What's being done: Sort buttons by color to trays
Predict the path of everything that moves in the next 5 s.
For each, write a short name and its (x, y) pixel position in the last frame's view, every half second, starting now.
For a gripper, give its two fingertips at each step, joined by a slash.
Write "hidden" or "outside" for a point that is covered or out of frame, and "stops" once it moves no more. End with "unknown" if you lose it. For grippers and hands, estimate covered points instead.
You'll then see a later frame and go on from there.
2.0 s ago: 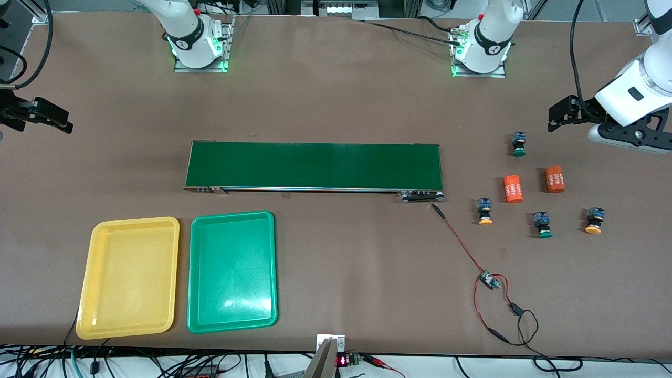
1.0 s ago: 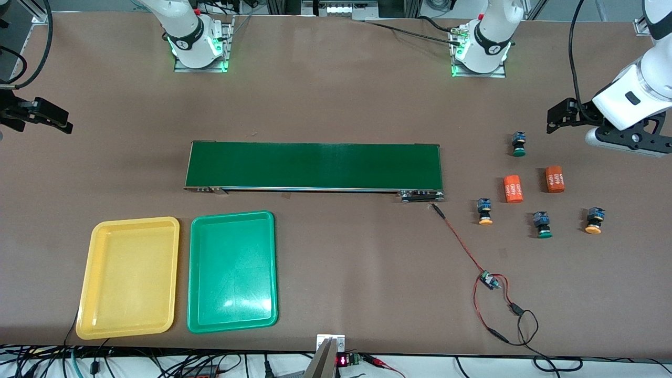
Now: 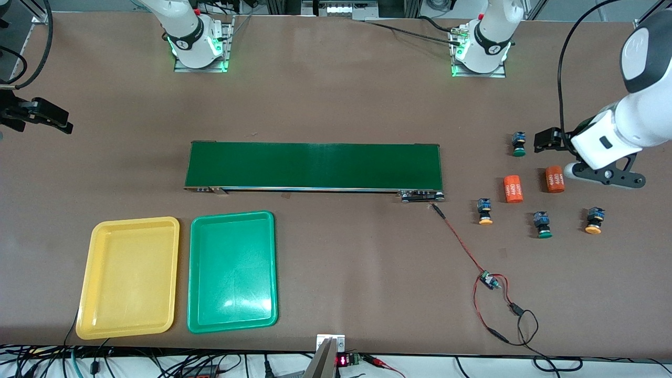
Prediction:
green push button: (542, 224) (542, 224) (542, 224) (542, 224) (542, 224) (536, 220) (530, 210) hidden hidden hidden (417, 162)
robot's left gripper: (536, 149)/(575, 156) (523, 183)/(558, 189) (529, 212)/(560, 214) (526, 222)/(555, 223) (529, 221)/(550, 222) (531, 218)/(542, 219) (512, 196)/(523, 198) (451, 163)/(462, 165) (427, 156)/(437, 158) (422, 158)/(434, 161) (419, 161)/(447, 165)

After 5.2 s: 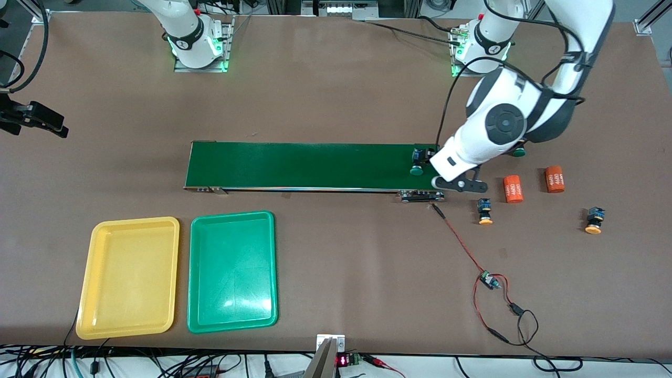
green push button: (417, 162) (410, 162) (403, 162) (395, 162) (388, 162) (381, 162) (375, 162) (368, 162) (362, 162) (355, 162) (348, 162)
yellow push button: (484, 211) (484, 211) (484, 211) (484, 211) (484, 211) hidden hidden hidden hidden (418, 166) (414, 166)
robot's left gripper: (426, 163)/(457, 167) (463, 179)/(493, 180) (481, 191)/(513, 193) (478, 196)/(507, 199) (474, 202)/(495, 206) (480, 205)/(490, 207) (477, 204)/(487, 206) (443, 173)/(454, 174) (428, 161)/(438, 162) (417, 159)/(436, 162) (435, 163)/(465, 166)
robot's right gripper: (20, 131)/(64, 134) (21, 132)/(65, 134) (25, 136)/(68, 138) (27, 140)/(69, 142) (26, 143)/(69, 146) (29, 146)/(71, 148) (29, 146)/(71, 149) (26, 147)/(69, 149) (29, 149)/(71, 152) (31, 155)/(73, 158) (33, 157)/(74, 160)

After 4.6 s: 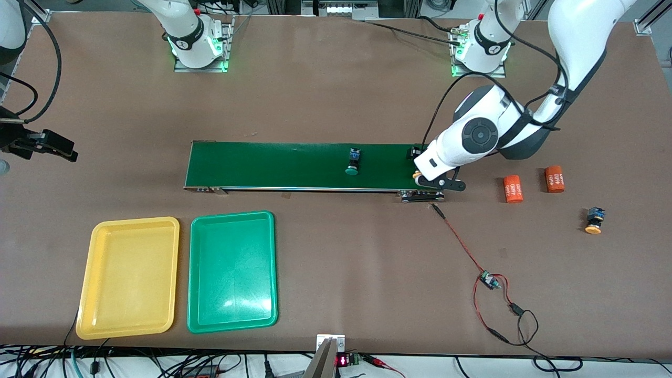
green push button: (353, 162) (346, 162) (339, 162) (333, 162) (326, 162) (320, 162) (313, 162) (307, 162) hidden hidden hidden
yellow push button: (418, 166) (412, 166) (406, 166) (399, 166) (392, 166) (386, 166) (380, 166) (373, 166) (366, 166) (359, 166) (353, 166)
orange cylinder: (512, 188) (512, 188) (512, 188) (512, 188) (512, 188) (494, 181) (472, 174) (451, 166) (435, 164) (420, 162) (414, 161)
robot's left gripper: (414, 158)/(438, 162) (452, 169)/(482, 172) (497, 181)/(526, 185) (502, 187)/(529, 190) (507, 189)/(521, 190) (506, 192)/(520, 198) (479, 164)/(490, 176) (453, 159)/(459, 173) (425, 152)/(428, 167) (421, 152)/(424, 168) (419, 148)/(425, 175)
robot's right gripper: (32, 155)/(74, 158) (31, 158)/(71, 162) (55, 170)/(93, 172) (133, 175)/(169, 176) (195, 170)/(228, 168) (239, 165)/(270, 169) (265, 160)/(295, 165) (278, 161)/(307, 166) (281, 162)/(307, 167) (285, 161)/(302, 164) (288, 167)/(298, 169)

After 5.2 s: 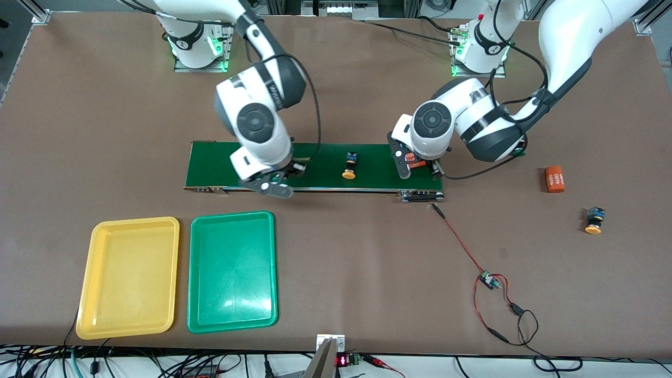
green push button: hidden (203, 207) (161, 222) (155, 233) (162, 241) (186, 243) (207, 244) (215, 246) stops
yellow push button: (350, 166) (343, 166) (335, 166) (328, 165) (321, 165) (314, 165) (308, 165) (302, 165) (296, 165) (289, 165) (283, 165)
orange cylinder: (414, 160) (406, 160) (398, 160) (391, 160) (385, 160) (377, 160) (371, 160) (365, 160) (359, 160) (352, 160) (346, 160)
green push button: (519, 144) hidden (519, 144) (519, 144) (519, 144) (519, 144) (519, 144) (516, 146) (503, 153) (489, 161) (467, 166)
robot's left gripper: (423, 142)/(433, 169) (452, 150)/(477, 170) (509, 185)/(542, 196) (534, 193)/(568, 199) (543, 192)/(575, 196) (528, 173)/(558, 176) (513, 140)/(540, 144) (506, 137)/(530, 140) (513, 140)/(523, 141) (506, 156)/(515, 158) (459, 159)/(469, 161)
robot's right gripper: (278, 172)/(288, 175) (199, 207)/(209, 211) (157, 220)/(168, 221) (148, 234)/(159, 233) (157, 240)/(167, 239) (182, 243)/(193, 241) (202, 247)/(212, 245) (210, 247)/(225, 245) (197, 236)/(227, 235) (212, 207)/(242, 208) (240, 180)/(270, 183)

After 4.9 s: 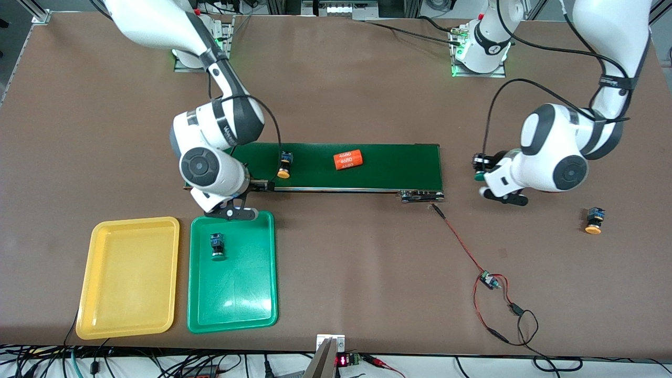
yellow push button: (285, 165) (278, 165) (273, 165) (266, 169) (240, 183) (163, 223) (147, 245) (146, 250) (145, 252) hidden hidden
orange cylinder: (348, 160) (340, 160) (334, 160) (328, 160) (321, 161) (315, 163) (308, 162) (302, 162) (296, 162) (292, 162) hidden
green push button: (480, 167) (436, 163) (413, 166) (401, 167) (394, 167) (388, 166) (381, 166) (375, 166) (368, 166) (361, 166) (355, 166)
yellow push button: (594, 220) (594, 220) (594, 220) (594, 220) (594, 220) (594, 220) (594, 220) (594, 220) (596, 219) (576, 211) (530, 201)
robot's left gripper: (473, 161)/(483, 163) (430, 157)/(439, 158) (415, 159)/(434, 162) (450, 163)/(477, 165) (519, 183)/(550, 188) (566, 197)/(597, 207) (585, 211)/(615, 225) (584, 212)/(609, 223) (592, 215)/(602, 220) (596, 202)/(606, 207) (539, 188)/(550, 192)
robot's right gripper: (235, 186)/(265, 188) (260, 167)/(288, 171) (259, 163)/(283, 168) (264, 164)/(274, 166) (235, 178)/(246, 180) (156, 224)/(167, 225) (141, 244)/(151, 243) (138, 253)/(148, 251) (134, 254)/(165, 247) (165, 224)/(198, 218) (253, 183)/(285, 182)

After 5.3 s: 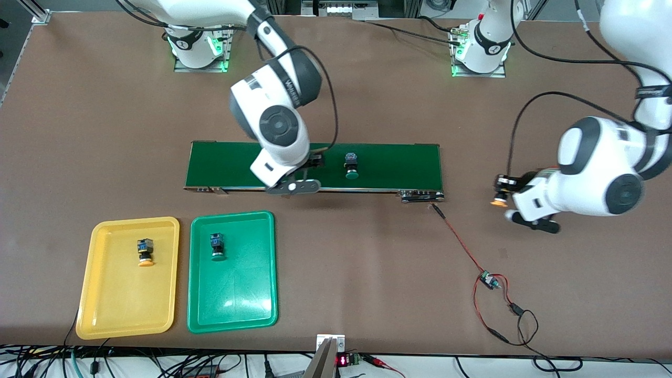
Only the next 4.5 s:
orange cylinder: hidden (271, 162) (266, 162) (259, 162) (252, 162) (247, 162) (241, 162) (234, 163) hidden (216, 164)
green push button: (351, 166) (344, 166) hidden hidden hidden hidden hidden (222, 229) (232, 241) (248, 244)
yellow push button: (501, 194) (442, 180) (417, 172) (405, 166) (398, 164) (391, 164) (385, 164) (379, 164) (372, 164) (365, 164)
robot's left gripper: (496, 183)/(506, 186) (433, 170)/(443, 172) (412, 164)/(422, 166) (401, 157)/(414, 159) (419, 163)/(448, 165) (471, 176)/(501, 178) (523, 186)/(556, 192) (547, 186)/(577, 192) (543, 177)/(570, 182) (545, 177)/(560, 180)
robot's right gripper: (279, 168)/(311, 167) (307, 167)/(337, 167) (315, 163)/(344, 162) (313, 165)/(341, 165) (321, 168)/(336, 168) (311, 177)/(324, 178) (231, 214)/(244, 218) (201, 230)/(214, 233) (217, 250)/(230, 252) (239, 247)/(251, 247)

